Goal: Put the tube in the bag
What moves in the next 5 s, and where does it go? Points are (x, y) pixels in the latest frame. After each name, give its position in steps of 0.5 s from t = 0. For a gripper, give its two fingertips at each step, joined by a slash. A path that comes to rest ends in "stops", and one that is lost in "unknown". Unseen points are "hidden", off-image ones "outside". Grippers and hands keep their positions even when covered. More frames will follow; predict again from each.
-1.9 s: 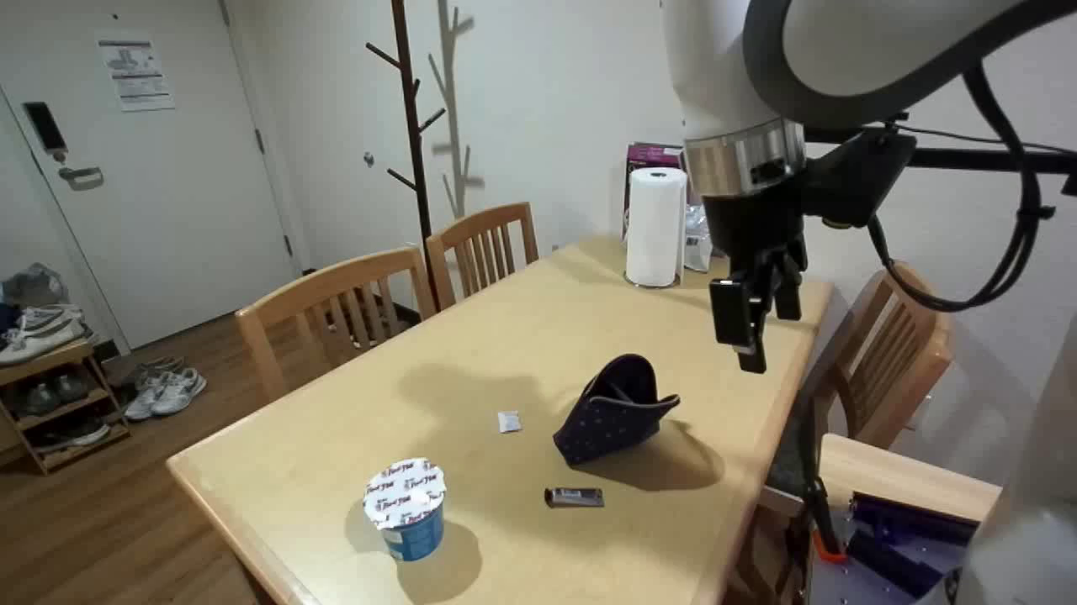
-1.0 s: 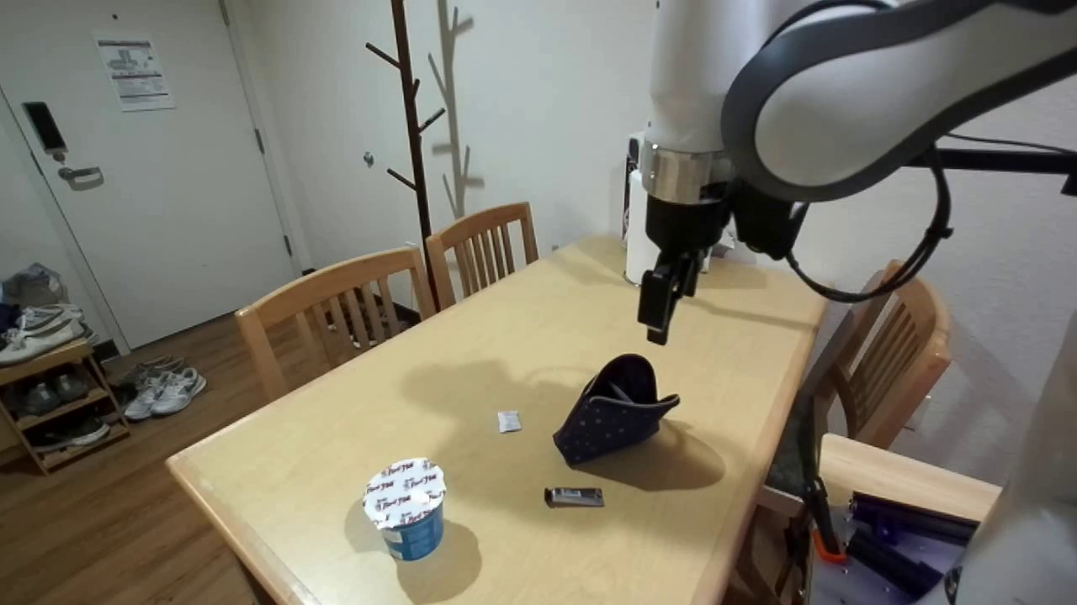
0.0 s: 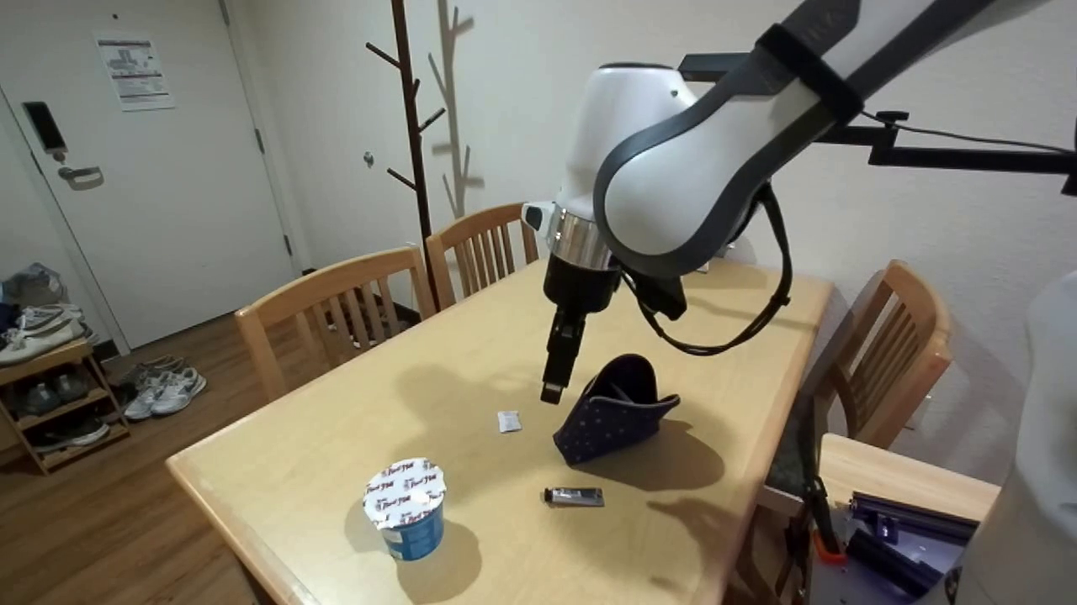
small dark tube: (574, 497) (574, 497) (574, 497) (574, 497) (574, 497) (574, 497) (574, 497) (572, 490) (565, 486) (579, 434) (592, 382)
gripper: (560, 355)/(550, 399) (580, 422)/(588, 464) (579, 422)/(587, 469) (549, 434)/(557, 482) (556, 438)/(561, 486) (553, 448)/(558, 496) (555, 477)/(556, 514) (548, 485)/(548, 499) (542, 483)/(543, 494) (519, 446)/(521, 458) (556, 390)/(556, 403)

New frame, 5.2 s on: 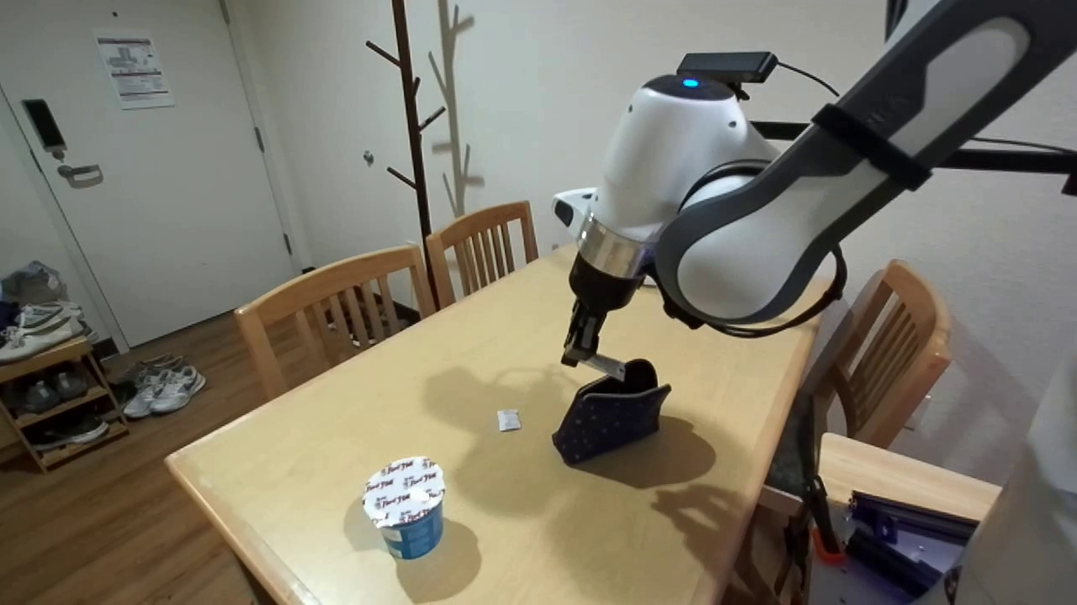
small dark tube: (597, 361) (609, 363) (639, 380) (669, 367) (670, 367) (671, 368) (658, 368) hidden hidden hidden hidden
gripper: (570, 353)/(568, 365) (580, 349)/(578, 361) (616, 384)/(620, 394) (638, 371)/(644, 378) (651, 385)/(661, 392) (650, 377)/(662, 383) (636, 374)/(647, 380) (611, 375)/(625, 385) (600, 370)/(634, 394) (626, 361)/(664, 389) (612, 345)/(632, 373)

